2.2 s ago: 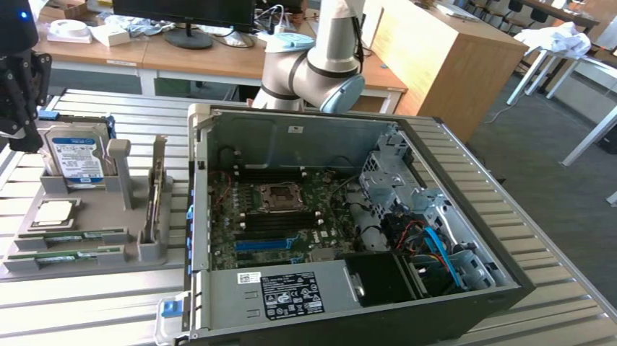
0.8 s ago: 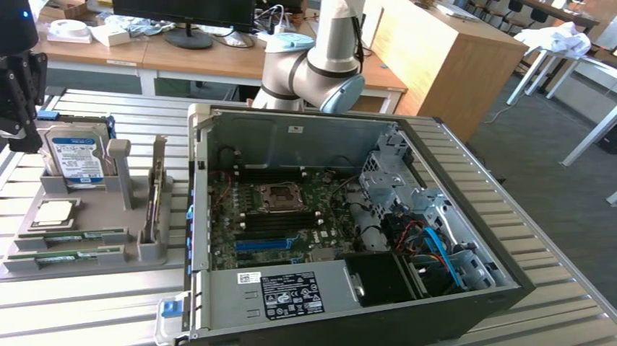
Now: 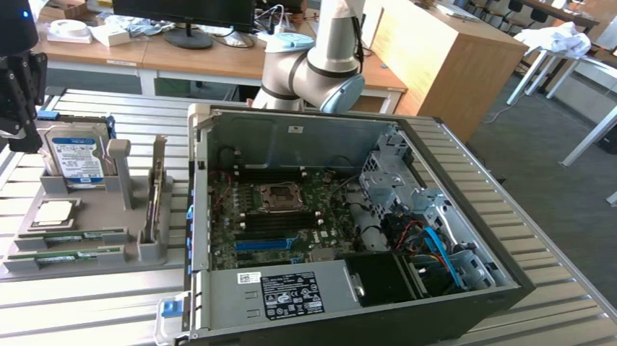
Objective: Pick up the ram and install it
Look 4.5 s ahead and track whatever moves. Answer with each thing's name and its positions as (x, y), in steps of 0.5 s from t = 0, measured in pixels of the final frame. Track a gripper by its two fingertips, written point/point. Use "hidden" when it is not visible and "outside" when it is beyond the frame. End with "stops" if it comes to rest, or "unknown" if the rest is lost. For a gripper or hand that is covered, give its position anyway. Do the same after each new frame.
gripper: (30, 149)/(30, 149) (30, 148)/(30, 149) (34, 143)/(26, 155) (35, 144)/(26, 155) (36, 148)/(28, 159) (38, 153)/(30, 164) (39, 157)/(31, 168) (41, 160)/(33, 172) stops

